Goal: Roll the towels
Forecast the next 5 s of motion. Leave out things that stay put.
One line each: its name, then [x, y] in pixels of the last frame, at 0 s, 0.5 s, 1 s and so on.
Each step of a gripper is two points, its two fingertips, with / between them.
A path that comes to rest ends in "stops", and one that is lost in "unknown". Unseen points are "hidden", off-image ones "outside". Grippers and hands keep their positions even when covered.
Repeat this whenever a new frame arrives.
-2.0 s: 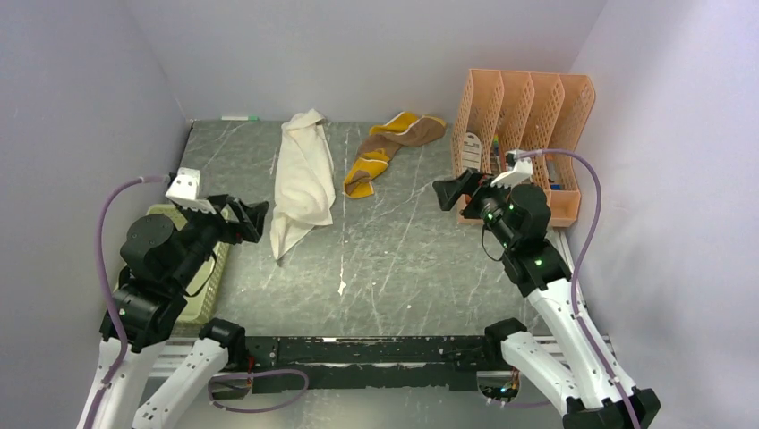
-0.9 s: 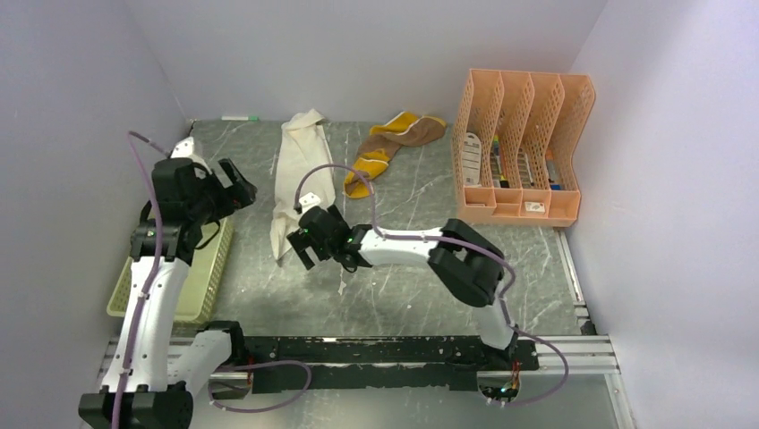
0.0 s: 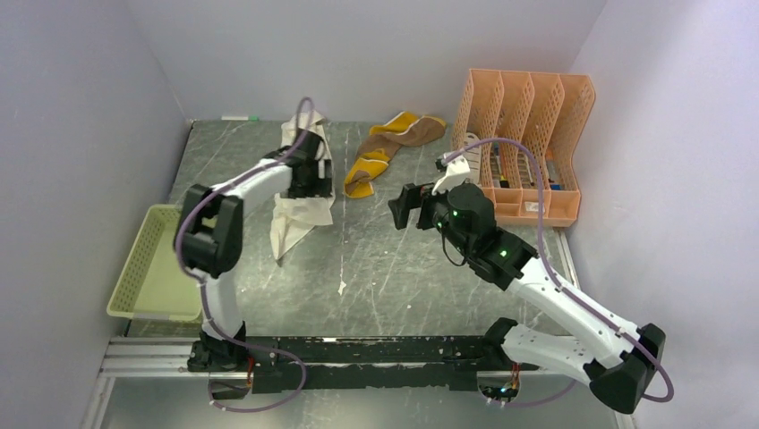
white towel: [302, 184] [302, 186] [255, 145] [219, 137] [222, 159] stops
yellow and brown bear towel: [388, 147] [388, 147] [388, 147] [388, 147] [388, 147] [388, 149] [389, 160] [381, 171] [374, 179] [370, 197] [364, 208]
robot's left gripper: [297, 196]/[326, 196] [303, 191]/[303, 191] [174, 90]/[174, 90] [176, 100]/[178, 100] [218, 154]/[249, 145] [287, 231]/[316, 228] [334, 232]/[363, 239] [336, 215]/[365, 223] [334, 208]/[360, 213] [341, 201]/[341, 201] [327, 212]/[327, 212]
robot's right gripper: [390, 201]/[426, 194] [401, 229]/[436, 220] [391, 231]/[425, 219] [384, 223]/[417, 214] [351, 157]/[382, 151] [362, 173]/[365, 172] [363, 169]/[364, 169] [360, 176]/[361, 176] [355, 174]/[356, 174] [357, 184]/[360, 183] [380, 175]/[411, 166]

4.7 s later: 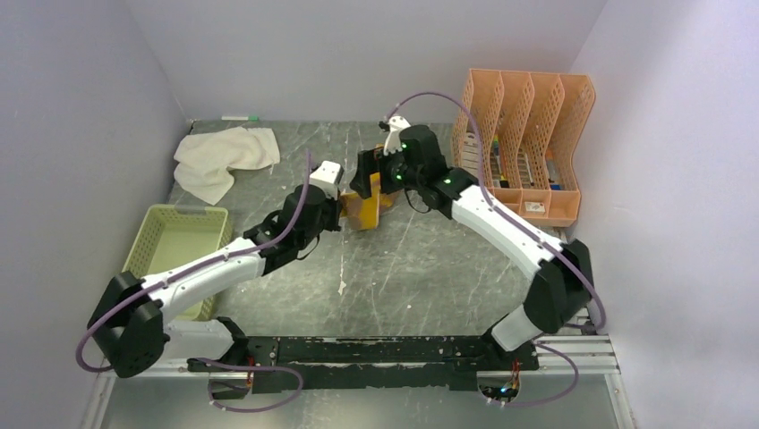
yellow and brown bear towel: [369, 204] [361, 211] [361, 221] [362, 227] [362, 231] [361, 215] [368, 198] [405, 201] [408, 193] [321, 188] [269, 238]
robot's left gripper: [341, 203]/[341, 203] [320, 230]/[320, 230] [328, 262]/[328, 262] [336, 273]/[336, 273] [336, 275]/[336, 275] [337, 275]/[337, 275] [293, 215]/[293, 215] [255, 182]/[290, 207] [251, 195]/[290, 207] [225, 190]/[266, 190] [189, 186]/[230, 184]
robot's right gripper: [351, 185]/[381, 174] [382, 176]/[413, 171] [371, 166]/[395, 159] [362, 181]/[382, 170] [350, 185]/[366, 173] [355, 182]/[356, 181] [422, 110]/[424, 109] [460, 110]/[462, 110] [434, 116]/[435, 115] [266, 116]/[267, 115] [300, 129]/[301, 128]

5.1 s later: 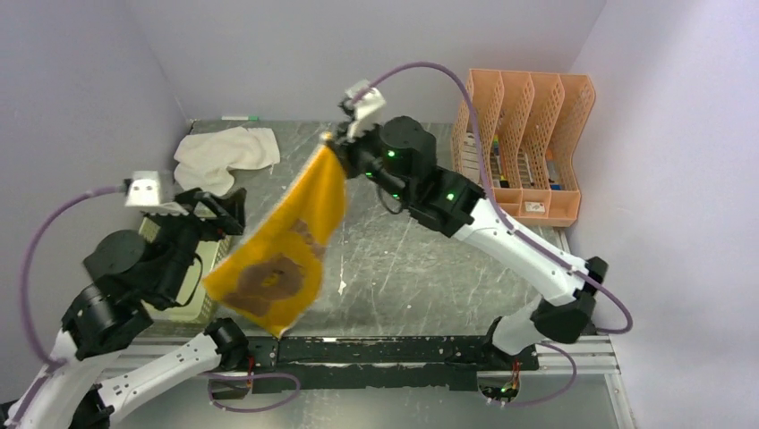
yellow and brown bear towel: [286, 249] [316, 255] [345, 262] [356, 264] [356, 264] [356, 264] [356, 264] [353, 248] [349, 191] [348, 238] [352, 250]
robot's left gripper: [202, 187]/[243, 186] [284, 244]/[316, 247] [274, 265]/[290, 251] [277, 264]/[290, 253] [278, 254]/[291, 244] [283, 252]/[293, 247] [286, 253]/[293, 251] [281, 244]/[281, 244] [232, 158]/[232, 158] [215, 204]/[215, 204] [251, 224]/[251, 224]
robot's right gripper: [330, 139]/[332, 138] [426, 195]/[427, 194] [419, 193]/[420, 193] [416, 195]/[417, 195] [416, 197]/[418, 197] [416, 197]/[417, 197] [416, 197]/[417, 197] [424, 191]/[426, 190] [464, 159]/[465, 159] [488, 192]/[490, 192] [449, 212]/[451, 212]

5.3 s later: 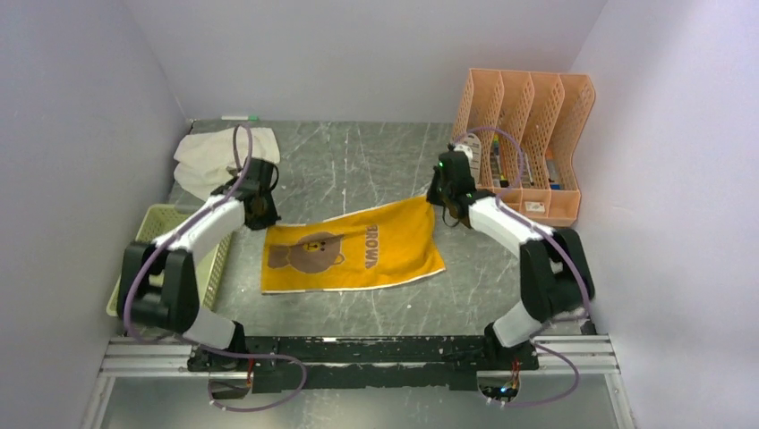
yellow and brown bear towel: [356, 249] [346, 216] [346, 196] [342, 208] [339, 220] [340, 213] [339, 210] [339, 210] [339, 210] [341, 212] [347, 216]
robot's left gripper: [268, 224]/[268, 224] [260, 178]/[260, 178] [227, 145]/[227, 145] [221, 177]/[221, 177] [248, 196]/[248, 196] [256, 161]/[256, 161] [244, 148]/[270, 142] [272, 221]/[285, 214] [268, 242]/[278, 235] [265, 248]/[273, 242] [267, 268]/[273, 262]
robot's right gripper: [430, 192]/[432, 193] [424, 166]/[425, 166] [456, 143]/[457, 143] [463, 169]/[465, 169] [429, 176]/[431, 176] [400, 156]/[418, 159] [411, 145]/[416, 146] [400, 200]/[401, 200] [411, 221]/[411, 221] [416, 229]/[417, 229] [437, 245]/[438, 245]

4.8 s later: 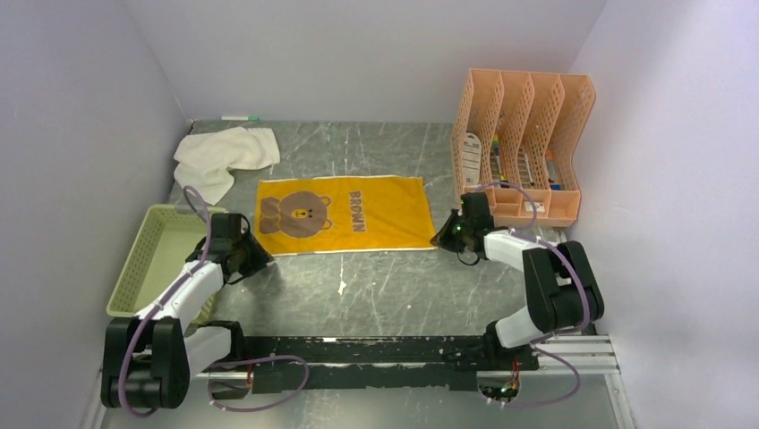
robot's left gripper: [264, 264]/[272, 257] [254, 240]/[265, 231] [242, 179]/[265, 171] [245, 175]/[260, 171] [261, 187]/[276, 184] [266, 182]/[276, 180] [272, 181]/[272, 181] [268, 181]/[268, 181] stops
robot's right gripper: [433, 241]/[434, 241] [436, 236]/[438, 237] [420, 158]/[439, 160] [424, 158]/[441, 161] [421, 164]/[435, 166] [420, 170]/[433, 173] [420, 170]/[434, 173] [435, 167]/[447, 170] [424, 181]/[437, 183] [423, 178]/[431, 180] [422, 183]/[428, 184]

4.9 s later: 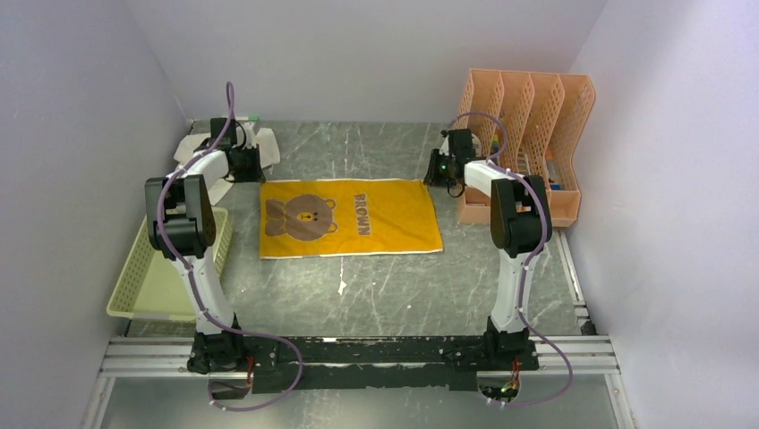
yellow and brown bear towel: [350, 218] [350, 218] [350, 218] [350, 213] [351, 199] [351, 201] [351, 202] [351, 208] [352, 213] stops
robot's left gripper: [265, 180]/[265, 180] [265, 180]/[265, 180] [265, 180]/[265, 180] [265, 180]/[265, 180] [263, 152]/[263, 152] [265, 152]/[265, 152] [263, 168]/[263, 168] [262, 185]/[262, 185] [261, 198]/[261, 198] [261, 206]/[261, 206] [263, 215]/[263, 215]
robot's right gripper: [424, 183]/[430, 184] [421, 184]/[425, 184] [420, 180]/[424, 180] [423, 180]/[424, 180] [439, 153]/[440, 153] [439, 154]/[440, 154] [440, 167]/[441, 168] [441, 189]/[442, 190] [446, 194]/[448, 194] [447, 207]/[448, 208] [447, 216]/[448, 216]

